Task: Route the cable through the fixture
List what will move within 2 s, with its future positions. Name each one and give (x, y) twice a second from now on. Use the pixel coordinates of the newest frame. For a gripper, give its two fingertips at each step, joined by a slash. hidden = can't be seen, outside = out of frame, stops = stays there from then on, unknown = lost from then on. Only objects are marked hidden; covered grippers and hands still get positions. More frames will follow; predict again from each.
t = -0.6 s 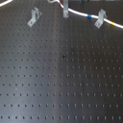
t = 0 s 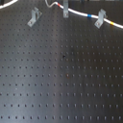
white cable with colored bands: (71, 11) (59, 6) (64, 8) (61, 7) (61, 7)
robot gripper: outside (37, 1)/(38, 0) outside (28, 1)/(30, 0) (29, 3)/(31, 2)

